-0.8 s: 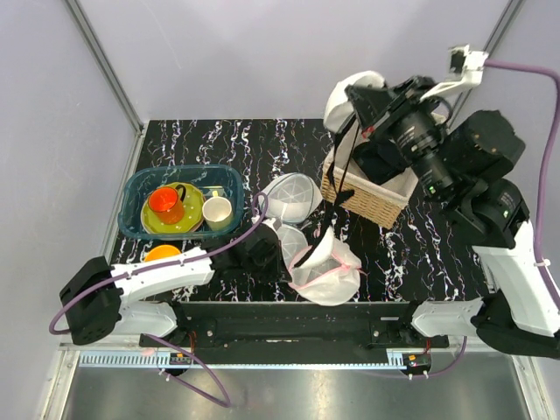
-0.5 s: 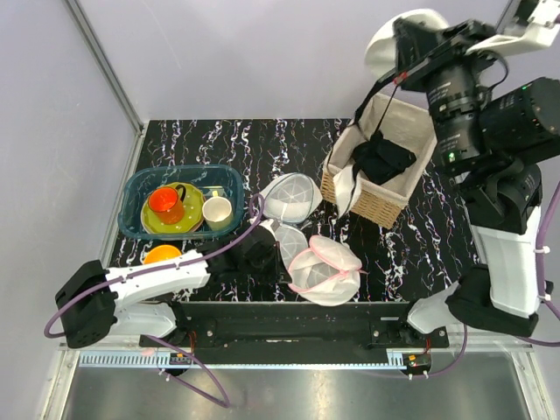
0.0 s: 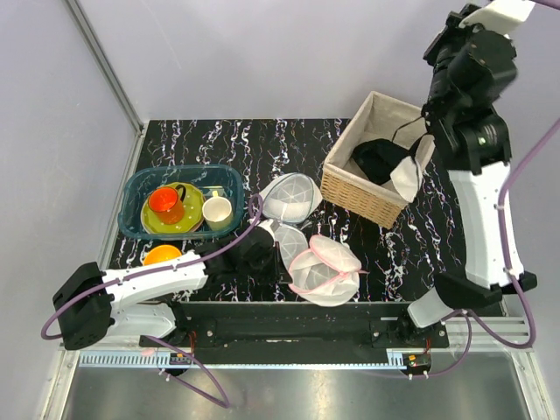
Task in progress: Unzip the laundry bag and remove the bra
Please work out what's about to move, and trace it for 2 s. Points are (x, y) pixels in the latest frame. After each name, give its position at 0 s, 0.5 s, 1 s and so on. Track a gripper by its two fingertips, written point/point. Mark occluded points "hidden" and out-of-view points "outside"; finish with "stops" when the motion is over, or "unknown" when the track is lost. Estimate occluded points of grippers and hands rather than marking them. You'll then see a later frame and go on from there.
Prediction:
white bra with black straps: (418, 147) (378, 163) stops
robot's left gripper: (291, 280)/(291, 280) (292, 282)/(292, 282) (314, 257)/(314, 257) (282, 249)/(303, 256) (220, 249)/(245, 248)
robot's right gripper: (454, 21)/(454, 21) (384, 115)/(410, 125) (388, 141)/(413, 156) (401, 178)/(430, 195) (399, 219)/(427, 236)

